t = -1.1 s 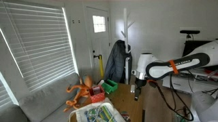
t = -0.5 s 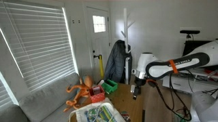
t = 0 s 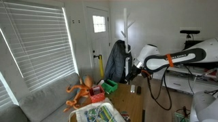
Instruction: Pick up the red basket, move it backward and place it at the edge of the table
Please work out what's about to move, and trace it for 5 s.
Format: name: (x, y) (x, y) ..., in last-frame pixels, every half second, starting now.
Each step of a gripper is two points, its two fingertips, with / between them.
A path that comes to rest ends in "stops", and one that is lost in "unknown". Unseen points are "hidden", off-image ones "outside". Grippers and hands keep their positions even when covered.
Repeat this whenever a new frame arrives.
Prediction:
red basket: (97, 94) (97, 94) (97, 94) (97, 94) (97, 94) (97, 94) (97, 94) (96, 92) (93, 87) (109, 89) (120, 93)
gripper: (130, 81)/(125, 83) (125, 79)/(119, 80) (125, 79)/(118, 79) (117, 83)/(109, 81) (110, 85)/(101, 84) (105, 90)/(97, 90) (104, 93)/(101, 93) (103, 92)/(102, 92) (100, 85)/(99, 85) (115, 86)/(115, 86) (130, 91)/(130, 91)

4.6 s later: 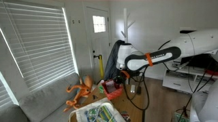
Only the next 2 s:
red basket: (112, 89) (122, 94) (128, 98) (129, 101) (129, 104)
gripper: (119, 87)/(119, 87) (131, 91)/(131, 91) (135, 95)/(135, 95) (131, 95)/(131, 95) (132, 98)/(132, 99)

